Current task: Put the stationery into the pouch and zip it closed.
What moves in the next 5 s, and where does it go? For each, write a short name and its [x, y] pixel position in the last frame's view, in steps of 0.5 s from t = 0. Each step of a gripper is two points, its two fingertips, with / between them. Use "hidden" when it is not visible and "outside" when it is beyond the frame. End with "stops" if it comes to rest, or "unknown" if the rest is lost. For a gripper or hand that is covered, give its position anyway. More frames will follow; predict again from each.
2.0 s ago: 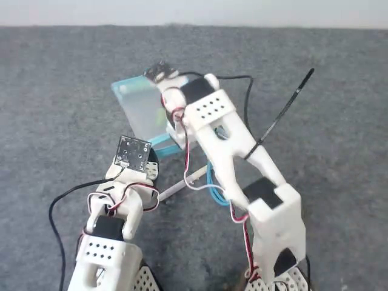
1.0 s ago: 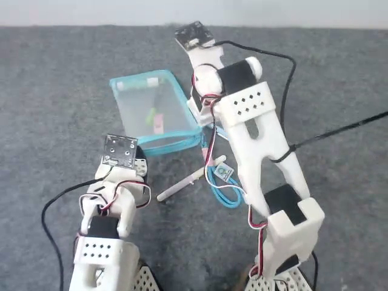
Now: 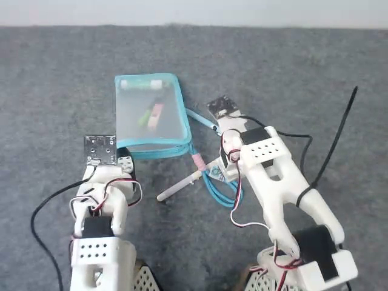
blue mesh zipper pouch: [151, 116] [155, 115] [156, 115] [156, 115] [156, 115] [156, 115] [156, 115] [156, 115] [160, 113] [171, 115] [166, 113]
light blue pen: [215, 127] [215, 127] [217, 129] [244, 126] [273, 136] [246, 150] [204, 176] [202, 168] [203, 143] [201, 126] [193, 119]
pink eraser: [155, 117] [159, 116] [159, 116] [159, 116] [159, 116] [159, 116] [159, 116] [159, 116] [166, 111] [177, 103] [170, 99]
green and white glue stick: [145, 84] [147, 84] [147, 84] [147, 84] [147, 84] [147, 84] [147, 84] [147, 84] [146, 84] [158, 85] [151, 85]
lime green cutter: [151, 112] [153, 110] [153, 110] [153, 110] [153, 110] [153, 110] [153, 110] [153, 110] [159, 109] [169, 110] [163, 109]
left gripper: [118, 147]/[124, 147] [124, 146]/[130, 147] [124, 146]/[130, 147] [124, 146]/[130, 147] [124, 146]/[130, 147] [124, 146]/[130, 147] [124, 146]/[130, 147] [124, 146]/[130, 147] [140, 145]/[146, 146] [155, 148]/[161, 149] [153, 147]/[159, 149]
right gripper: [224, 159]/[239, 153] [217, 141]/[232, 132] [225, 138]/[233, 133] [249, 144]/[255, 141] [274, 157]/[281, 155] [255, 169]/[261, 166] [224, 195]/[229, 189] [215, 184]/[221, 178] [209, 156]/[215, 151] [204, 136]/[211, 132] [194, 127]/[206, 122]

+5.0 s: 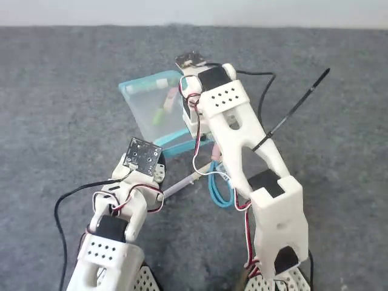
blue mesh zipper pouch: [166, 113] [160, 110] [159, 113] [147, 116] stops
light blue pen: [193, 119] [185, 116] [177, 121] [159, 122] [156, 119] [157, 119] stops
pink eraser: [170, 99] [166, 94] [167, 93] [159, 96] stops
green and white glue stick: [151, 85] [148, 84] [148, 83] [142, 85] stops
lime green cutter: [163, 109] [155, 105] [152, 106] [141, 107] stops
left gripper: [153, 147]/[159, 149] [137, 139]/[143, 141] [133, 140]/[139, 141] [112, 142]/[118, 142] [112, 142]/[118, 142] [113, 142]/[119, 142] stops
right gripper: [194, 127]/[206, 122] [190, 118]/[204, 112] [206, 131]/[219, 125] [202, 168]/[216, 159] [209, 158]/[224, 152] [205, 163]/[220, 159] [201, 169]/[216, 167] [200, 173]/[214, 170] [202, 177]/[214, 171] [204, 180]/[214, 171] [203, 175]/[212, 168]

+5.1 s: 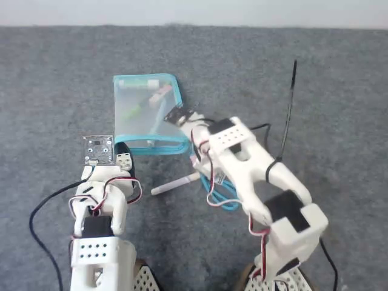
blue mesh zipper pouch: [150, 115] [150, 115] [150, 115] [150, 115] [150, 115] [150, 115] [150, 114] [152, 114] [153, 114] [163, 115] [173, 116]
light blue pen: [159, 118] [159, 118] [159, 118] [159, 118] [159, 118] [159, 118] [160, 117] [161, 117] [162, 116] [172, 117] [182, 119]
lilac and cream pen: [189, 179] [187, 170] [187, 170] [187, 170] [187, 170] [187, 170] [207, 167] [242, 161] [276, 155] [282, 160] [289, 165]
pink eraser: [160, 95] [160, 95] [160, 95] [160, 95] [160, 95] [160, 95] [160, 94] [161, 94] [162, 93] [170, 94] [179, 94]
green and white glue stick: [142, 84] [142, 84] [142, 84] [142, 84] [142, 84] [142, 84] [143, 84] [143, 84] [143, 84] [151, 84] [159, 85]
lime green cutter: [140, 108] [140, 108] [140, 108] [140, 108] [140, 108] [140, 108] [141, 107] [142, 107] [142, 106] [152, 107] [161, 109]
left gripper: [116, 142]/[122, 142] [116, 142]/[122, 142] [116, 142]/[122, 142] [116, 142]/[122, 142] [116, 142]/[122, 142] [116, 142]/[122, 142] [117, 142]/[123, 142] [119, 142]/[125, 142] [121, 142]/[127, 142] [135, 144]/[141, 144] [148, 145]/[154, 147]
right gripper: [203, 174]/[211, 167] [244, 161]/[255, 158] [226, 165]/[238, 159] [188, 181]/[199, 170] [184, 181]/[193, 169] [188, 177]/[194, 167] [210, 174]/[216, 167] [245, 173]/[252, 168] [281, 172]/[288, 169] [285, 177]/[294, 174] [289, 183]/[300, 180]

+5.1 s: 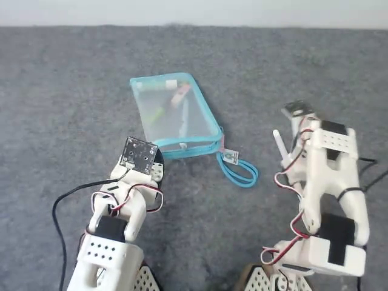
blue mesh zipper pouch: [175, 116] [175, 116] [175, 116] [175, 116] [175, 116] [175, 116] [176, 116] [171, 115] [163, 115] [159, 117] [158, 117]
light blue pen: [184, 119] [184, 119] [184, 119] [184, 120] [184, 121] [183, 121] [183, 122] [176, 120] [168, 120] [162, 121] [161, 120]
lilac and cream pen: [290, 166] [289, 167] [282, 168] [266, 170] [236, 174] [215, 170] [209, 142] [197, 124] [184, 120] [177, 122] [176, 122]
pink eraser: [181, 95] [181, 95] [181, 95] [181, 95] [181, 95] [181, 95] [181, 95] [175, 94] [170, 94] [169, 95] [167, 95]
green and white glue stick: [161, 85] [161, 85] [161, 85] [161, 85] [161, 85] [161, 85] [161, 85] [154, 86] [148, 86] stops
lime green cutter: [162, 109] [162, 109] [162, 109] [162, 109] [162, 109] [162, 109] [163, 109] [160, 110] [154, 110] [149, 110] [148, 109]
left gripper: [151, 145]/[157, 147] [152, 147]/[158, 149] [152, 147]/[158, 149] [152, 147]/[158, 149] [152, 147]/[158, 149] [152, 147]/[158, 149] [153, 148]/[159, 150] [156, 150]/[162, 151] [147, 150]/[153, 152] [133, 150]/[139, 151] [132, 150]/[138, 150]
right gripper: [290, 184]/[301, 181] [285, 191]/[299, 183] [285, 191]/[295, 185] [273, 188]/[280, 183] [242, 187]/[248, 181] [219, 179]/[225, 174] [210, 151]/[217, 147] [199, 134]/[209, 129] [195, 134]/[208, 128] [203, 146]/[217, 139] [200, 152]/[214, 144]

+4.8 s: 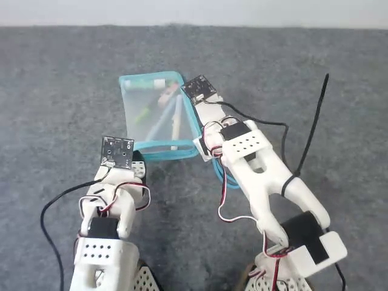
blue mesh zipper pouch: [159, 117] [156, 116] [155, 116] [158, 115] [164, 116] [192, 127] [201, 136] [195, 134] [194, 133] [189, 133] [189, 133]
light blue pen: [162, 121] [160, 119] [160, 119] [163, 118] [170, 118] [195, 132] [202, 145] [198, 142] [196, 141] [192, 141] [192, 142]
lilac and cream pen: [177, 122] [175, 122] [175, 121] [179, 120] [185, 120] [210, 138] [216, 154] [212, 151] [211, 149] [207, 148] [206, 150]
pink eraser: [169, 95] [165, 94] [164, 94] [166, 93] [173, 93] [211, 109] [228, 125] [222, 122] [219, 121] [212, 120] [210, 121]
green and white glue stick: [149, 84] [145, 83] [143, 83] [146, 83] [153, 84] [197, 93] [220, 105] [213, 103] [210, 102] [202, 101] [200, 101]
lime green cutter: [149, 110] [146, 109] [145, 109] [147, 109] [153, 110] [184, 117] [197, 126] [192, 124] [190, 124] [184, 123] [183, 123]
left gripper: [132, 150]/[138, 150] [132, 150]/[138, 150] [133, 150]/[139, 150] [136, 150]/[142, 151] [141, 150]/[147, 151] [150, 153]/[156, 155] [150, 156]/[156, 158] [145, 155]/[152, 157] stops
right gripper: [203, 149]/[217, 142] [198, 154]/[210, 146] [198, 154]/[207, 148] [202, 154]/[209, 150] [207, 157]/[213, 152] [189, 185]/[193, 178] [185, 207]/[193, 190] [196, 204]/[214, 172] [202, 193]/[224, 161] [205, 186]/[228, 159] [200, 191]/[222, 156]

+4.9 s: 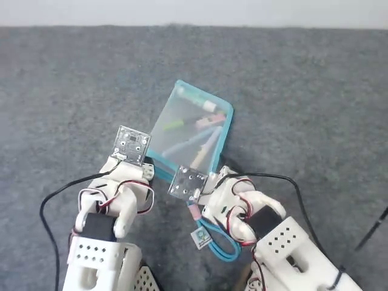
blue mesh zipper pouch: [189, 133] [191, 132] [193, 135] [193, 132] [189, 124] [198, 100] [194, 105] [187, 118] [190, 123] [201, 121] [214, 120]
light blue pen: [191, 141] [195, 144] [198, 146] [197, 143] [195, 130] [205, 110] [201, 115] [195, 125] [198, 130] [208, 130] [219, 129]
lilac and cream pen: [206, 150] [209, 152] [215, 152] [214, 149] [210, 135] [216, 116] [213, 122] [208, 134] [212, 136] [223, 132] [237, 129]
pink eraser: [210, 121] [210, 121] [211, 121] [211, 120] [209, 113] [212, 91] [211, 98] [208, 111] [211, 115] [219, 112] [229, 109]
green and white glue stick: [200, 101] [200, 101] [200, 102] [198, 102] [190, 100] [203, 76] [202, 82] [199, 95] [201, 99] [207, 96] [215, 95]
lime green cutter: [182, 122] [183, 123] [184, 124] [184, 123] [184, 118] [194, 94] [190, 99] [183, 111] [185, 115] [194, 114] [204, 112]
left gripper: [144, 155]/[150, 156] [151, 157]/[156, 159] [152, 157]/[158, 159] [153, 156]/[158, 158] [152, 150]/[158, 152] [148, 148]/[173, 155] [159, 152]/[182, 160] [175, 158]/[189, 167] [172, 156]/[183, 165] [158, 149]/[167, 158] [155, 148]/[164, 157]
right gripper: [200, 190]/[223, 156] [198, 192]/[217, 156] [198, 192]/[215, 162] [206, 175]/[217, 160] [209, 154]/[216, 147] [216, 140]/[222, 135] [212, 148]/[218, 142] [206, 161]/[212, 155] [211, 164]/[217, 158] [224, 160]/[231, 154] [241, 155]/[248, 150]

